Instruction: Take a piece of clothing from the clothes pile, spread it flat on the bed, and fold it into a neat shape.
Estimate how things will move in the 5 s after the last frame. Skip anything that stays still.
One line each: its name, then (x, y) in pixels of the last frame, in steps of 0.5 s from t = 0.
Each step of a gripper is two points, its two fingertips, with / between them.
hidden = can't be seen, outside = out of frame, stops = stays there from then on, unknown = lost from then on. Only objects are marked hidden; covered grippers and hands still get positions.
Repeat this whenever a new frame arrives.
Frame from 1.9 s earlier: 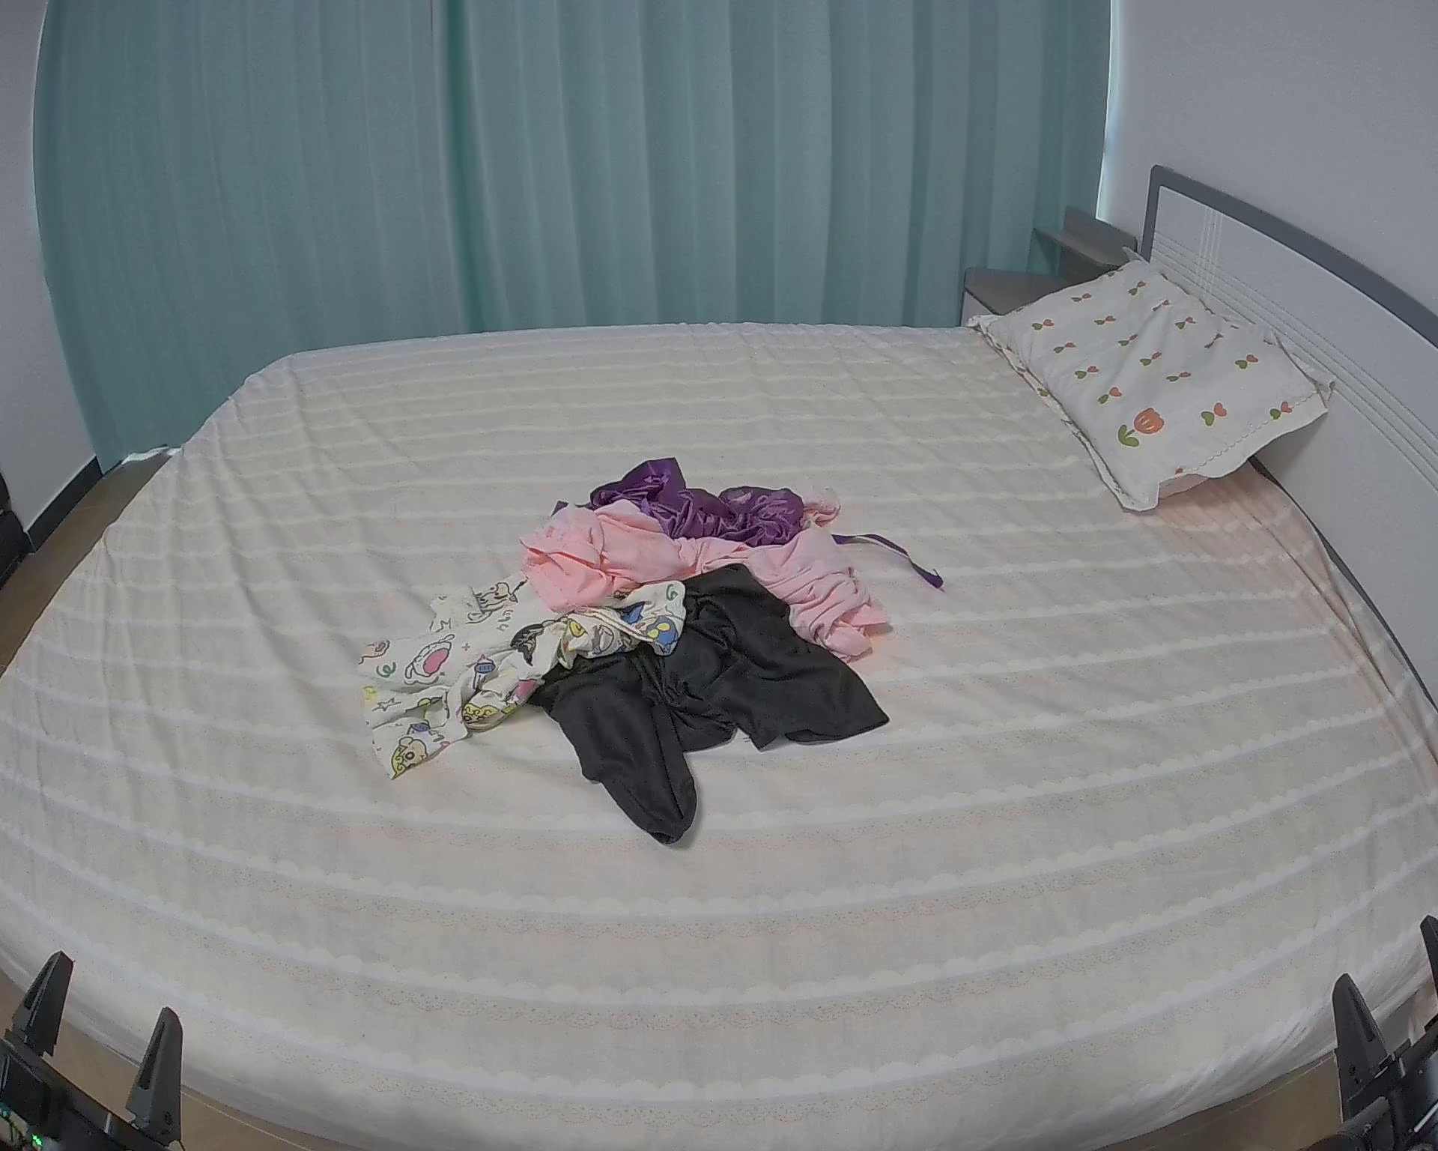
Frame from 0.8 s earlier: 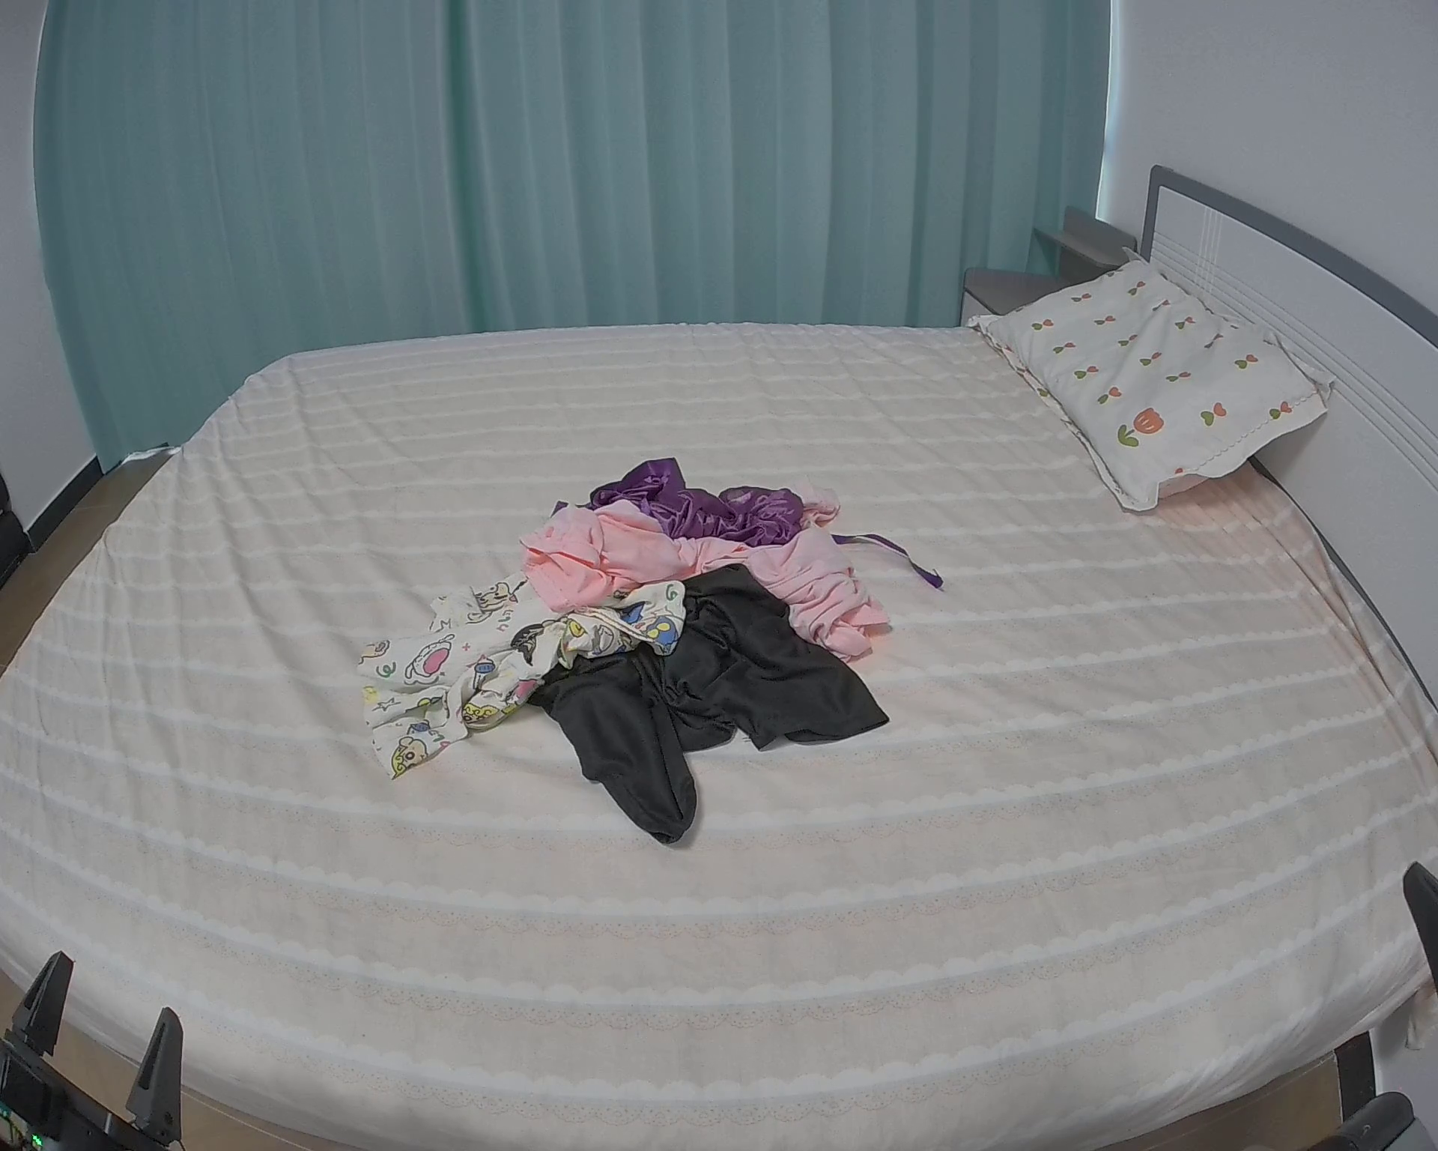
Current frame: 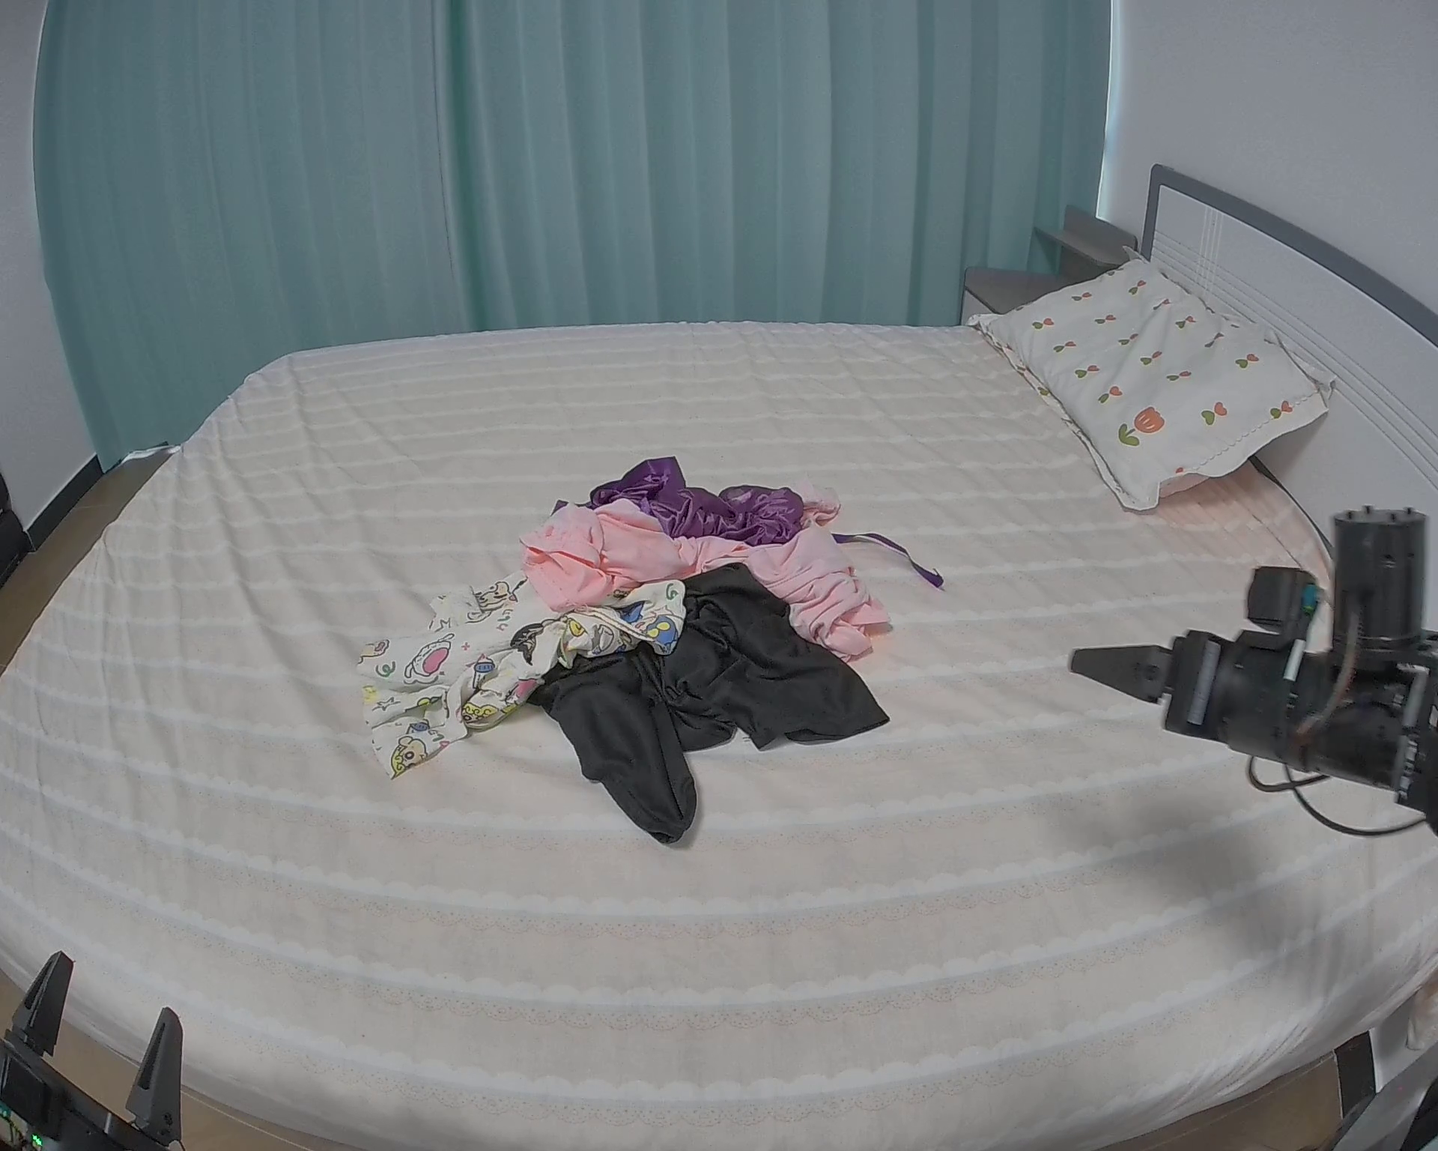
black T-shirt: (705, 686) (705, 686) (705, 686) (704, 687) (703, 688) (728, 703) (741, 722) (753, 742) stops
robot's left gripper: (67, 958)/(170, 1013) (67, 958)/(170, 1013) (67, 958)/(170, 1013) (67, 958)/(170, 1013) (67, 958)/(170, 1013) (67, 958)/(170, 1013) (68, 955)/(175, 1017) (51, 894)/(154, 983) (240, 886)/(339, 955) (398, 878)/(510, 886) (572, 840)/(685, 828)
robot's right gripper: (1075, 657)/(1161, 681) (831, 638)/(925, 677) (783, 669)/(873, 705) (772, 694)/(849, 721) (834, 723)/(841, 725) (886, 816)/(893, 818) (932, 843)/(937, 847) (951, 869)/(955, 872) (951, 871)/(956, 875) stops

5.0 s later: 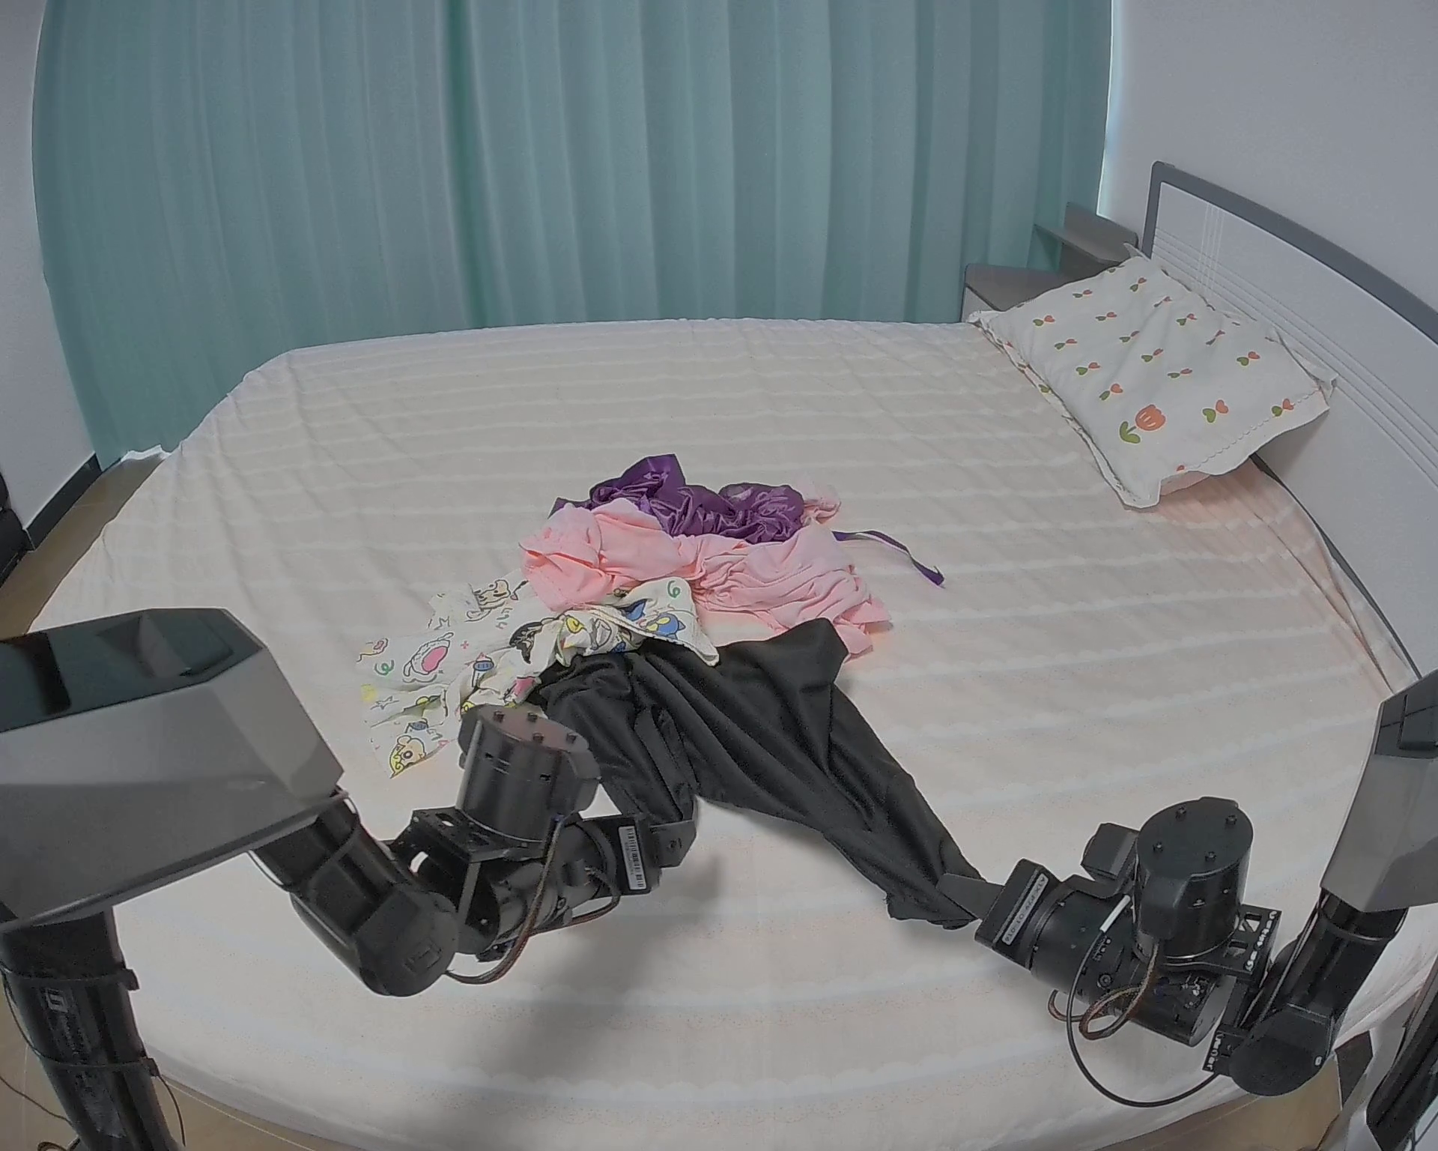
black T-shirt: (755, 746) (755, 746) (755, 746) (755, 746) (755, 746) (756, 746) (759, 742) (762, 739) (764, 710) (761, 687) (747, 743)
robot's left gripper: (572, 840)/(685, 828) (604, 816)/(710, 802) (642, 817)/(648, 817) (591, 784)/(598, 784) (593, 779)/(699, 769) (621, 795)/(728, 787) (614, 802)/(721, 794) (641, 816)/(653, 816) (607, 736)/(617, 734) (535, 606)/(545, 601) (541, 680)/(550, 675)
robot's right gripper: (946, 880)/(951, 883) (942, 885)/(946, 888) (940, 889)/(945, 892) (937, 863)/(942, 865) (949, 870)/(954, 873) (948, 883)/(953, 885) (979, 809)/(984, 812) (977, 805)/(981, 809) (978, 783)/(983, 786) (1015, 504)/(1019, 508) (926, 659)/(931, 661)

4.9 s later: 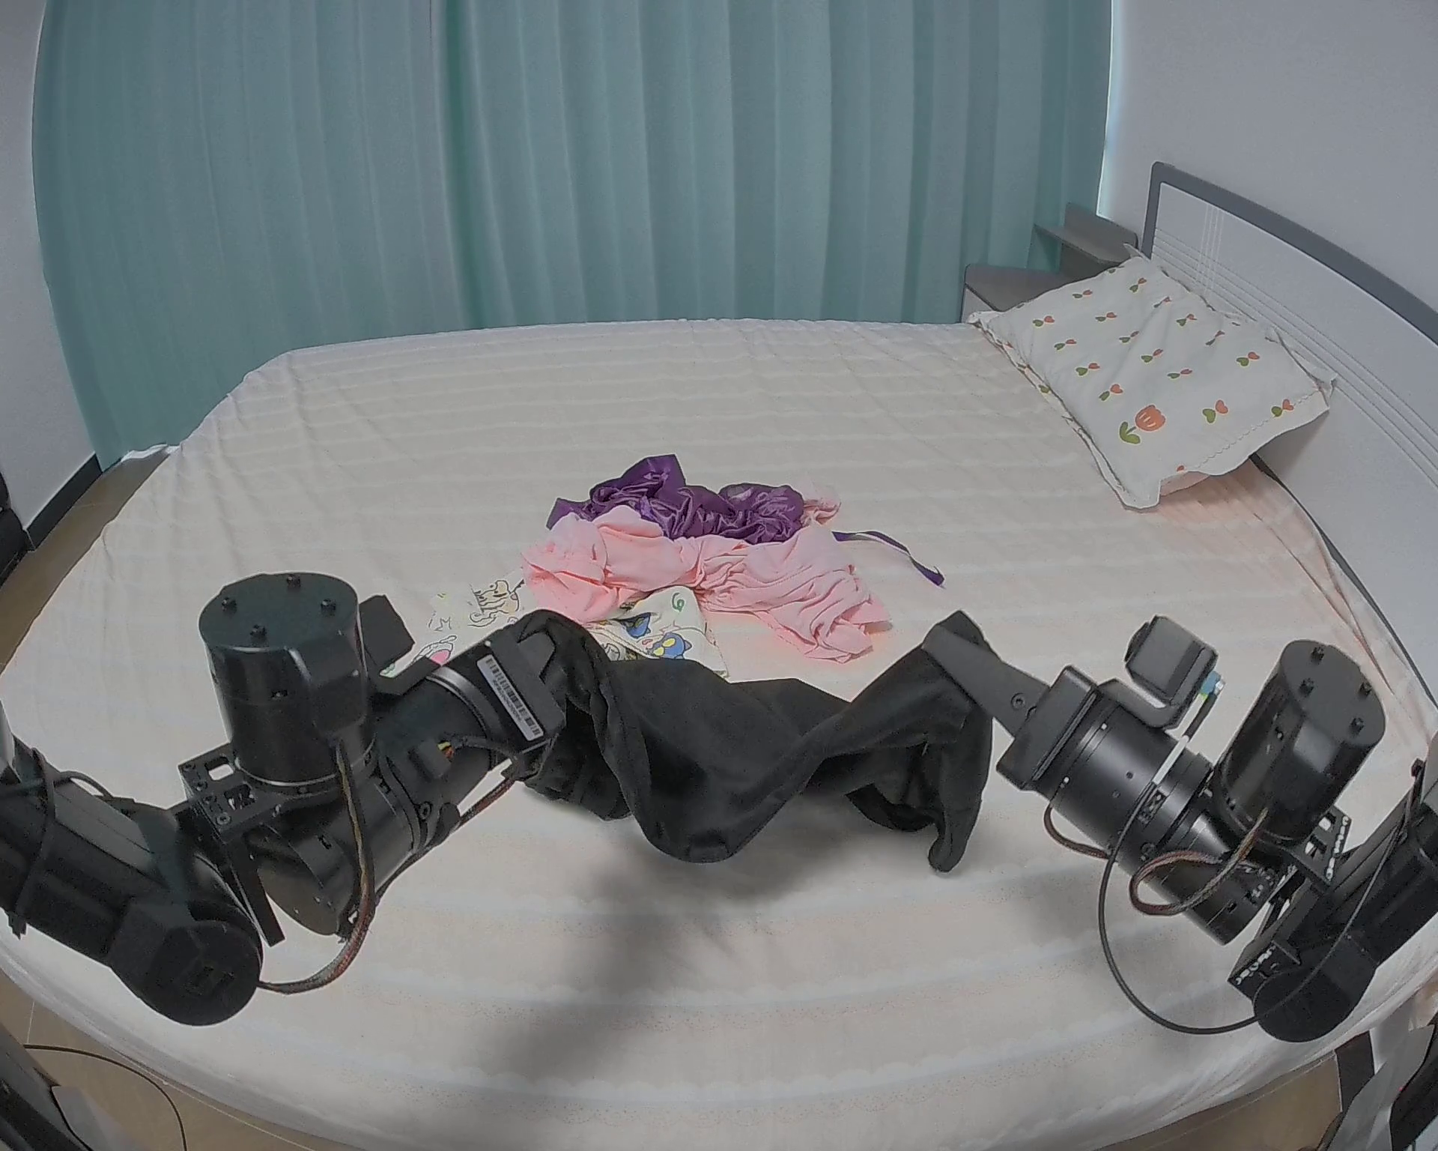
black T-shirt: (748, 740) (744, 755) (735, 728) (721, 732) (707, 736) (696, 744) (693, 755) (687, 763) (685, 766) (721, 745) (801, 678)
robot's left gripper: (537, 648)/(546, 643) (545, 737)/(555, 733) (553, 761)/(562, 757) (563, 758)/(572, 753) (560, 752)/(569, 748) (559, 744)/(568, 739) (559, 746)/(568, 741) (560, 752)/(569, 747) (559, 747)/(568, 743) (516, 700)/(524, 695) (436, 544)/(444, 537)
robot's right gripper: (937, 634)/(941, 637) (929, 702)/(933, 704) (945, 701)/(950, 703) (951, 692)/(956, 694) (963, 678)/(968, 681) (969, 673)/(973, 676) (974, 670)/(979, 673) (962, 688)/(967, 690) (962, 692)/(966, 695) (993, 654)/(998, 657) (1190, 445)/(1189, 450)

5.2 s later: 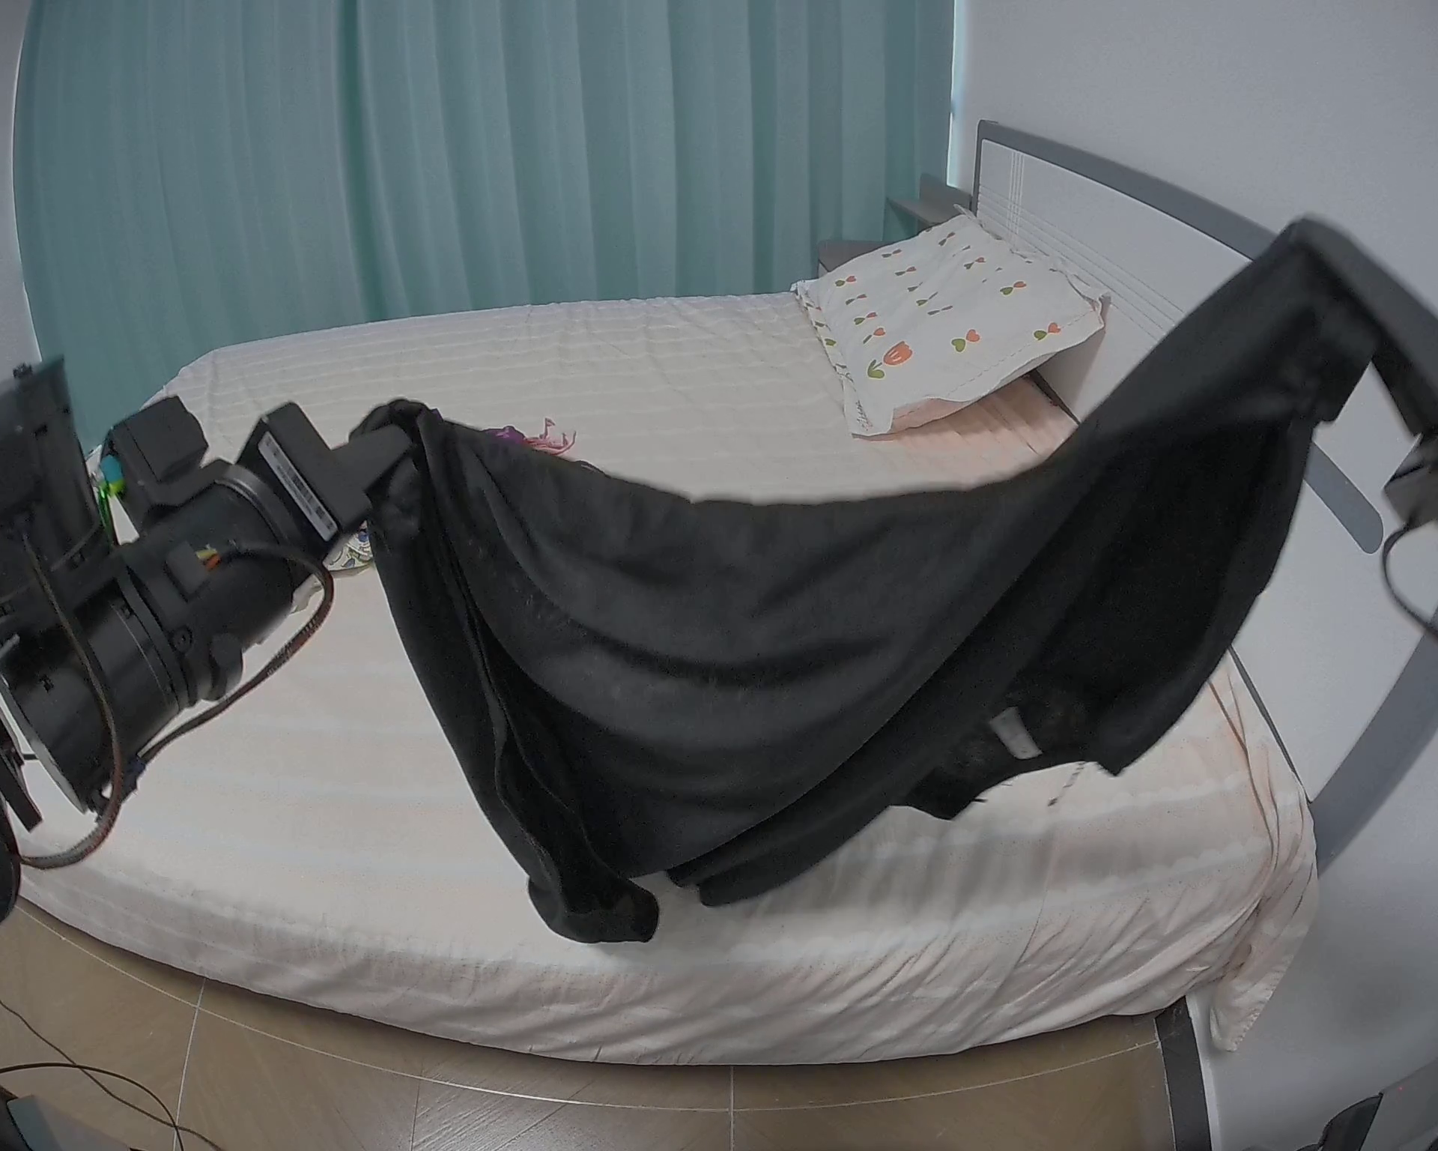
black T-shirt: (854, 627) (935, 569) (822, 670) (816, 753) (809, 836) (809, 887) (809, 899) (809, 908) (809, 908) (809, 908) (811, 881)
robot's left gripper: (396, 451)/(404, 442) (383, 378)/(391, 367) (427, 496)/(435, 487) (445, 542)/(453, 535) (505, 600)/(513, 594) (511, 701)/(576, 644) (488, 725)/(566, 654) (481, 810)/(555, 733) (455, 950)/(554, 908) (448, 982)/(556, 953) (451, 987)/(559, 959)
robot's right gripper: (1312, 212)/(1309, 221) outside (1087, 180)/(1091, 187) (995, 288)/(1000, 294) (977, 416)/(982, 420) (931, 488)/(971, 521) (985, 563)/(1050, 615) (1048, 684)/(1109, 739) (1082, 748)/(1135, 803) (1065, 781)/(1122, 833) (1055, 798)/(1115, 846)

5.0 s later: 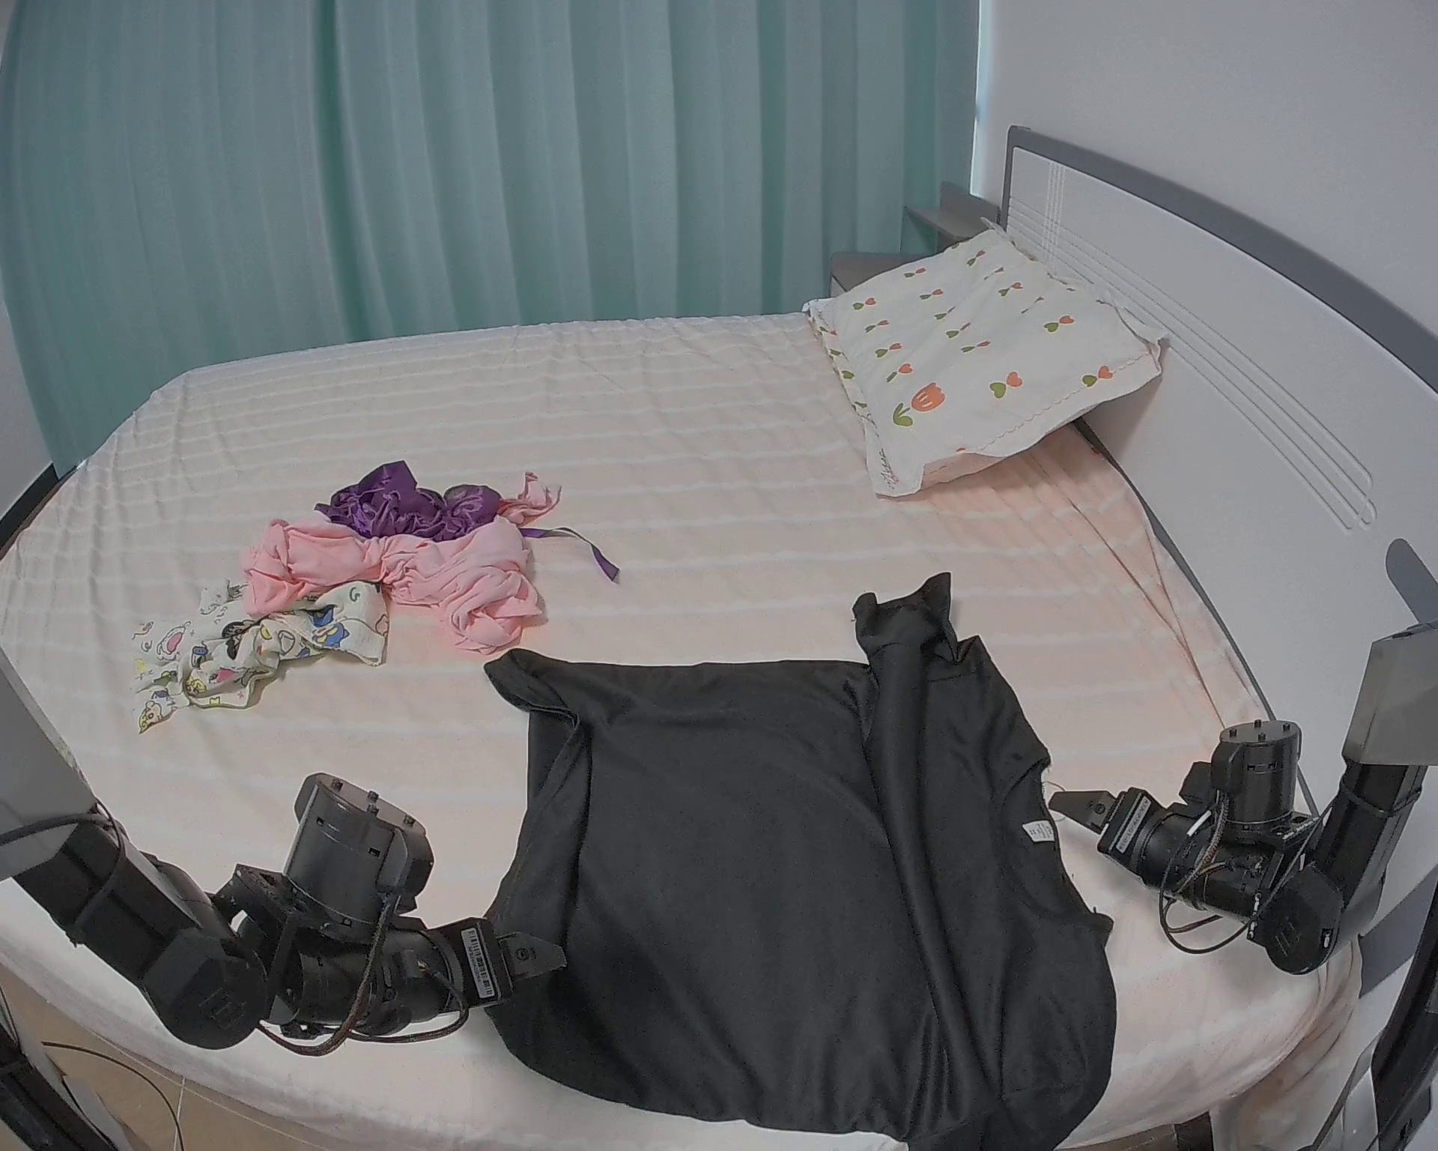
black T-shirt: (811, 884) (809, 854) (806, 853) (798, 855) (789, 857) (782, 859) (784, 858) (789, 855) (794, 853) (799, 848) (804, 845)
robot's left gripper: (451, 986)/(559, 959) (476, 929)/(576, 888) (489, 938)/(568, 907) (467, 955)/(474, 954) (408, 1019)/(415, 1020) (332, 1034)/(444, 1053) (362, 983)/(483, 981) (371, 965)/(487, 947) (371, 960)/(487, 940) (362, 928)/(473, 899) (360, 911)/(467, 877)
robot's right gripper: (1055, 798)/(1116, 846) (1055, 797)/(1114, 845) (1056, 792)/(1115, 840) (1055, 793)/(1115, 841) (1055, 796)/(1114, 843) (1050, 794)/(1109, 842) (1024, 780)/(1078, 828) (1044, 801)/(1048, 804) (1102, 766)/(1104, 769) (1136, 760)/(1139, 762) (1149, 751)/(1152, 754)

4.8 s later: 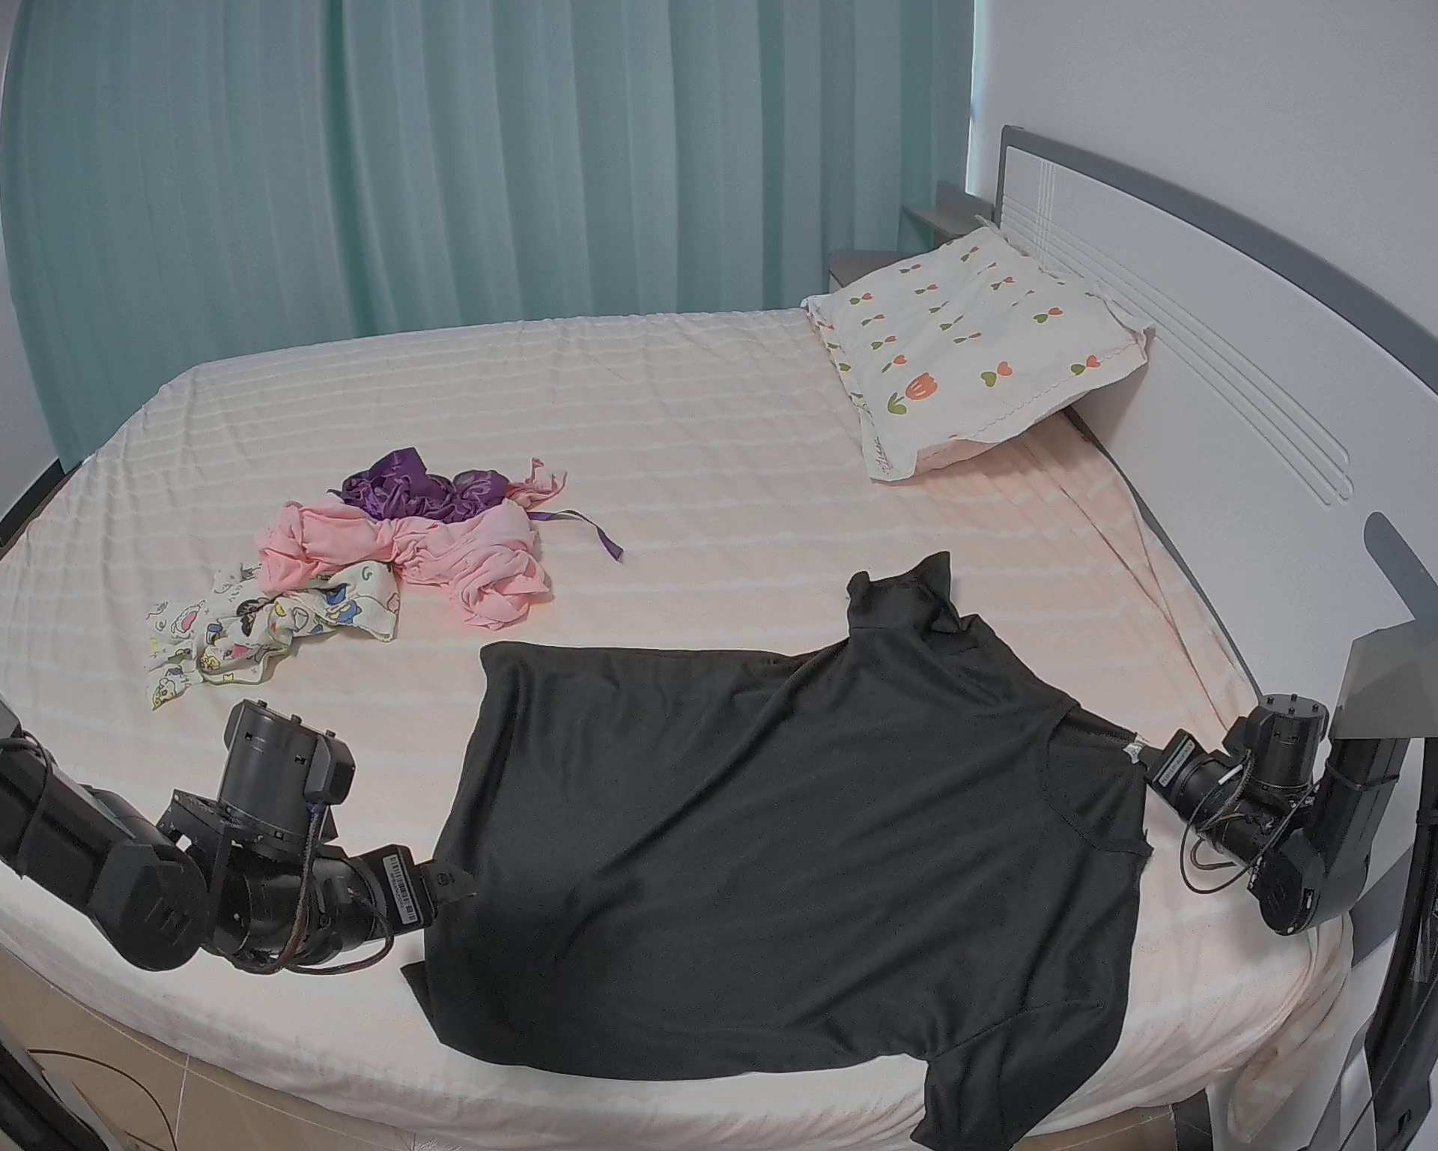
black T-shirt: (804, 845) (804, 845) (804, 845) (804, 845) (838, 851) (847, 879) (847, 891) (847, 892) (845, 889) (832, 875) (829, 872)
robot's left gripper: (361, 920)/(470, 888) (364, 894)/(467, 854) (374, 902)/(479, 865) (376, 902)/(481, 864) (377, 900)/(482, 863) (400, 861)/(498, 810) (454, 788)/(547, 732) (485, 723)/(567, 668) (509, 688)/(514, 684) (463, 650)/(467, 647) (408, 673)/(473, 616)
robot's right gripper: (1147, 750)/(1150, 753) (1126, 740)/(1170, 780) (1117, 743)/(1170, 790) (1116, 740)/(1169, 788) (1124, 722)/(1177, 772) (1121, 723)/(1174, 772) (1117, 728)/(1171, 777) (1116, 732)/(1169, 781) (1114, 735)/(1168, 784) stops

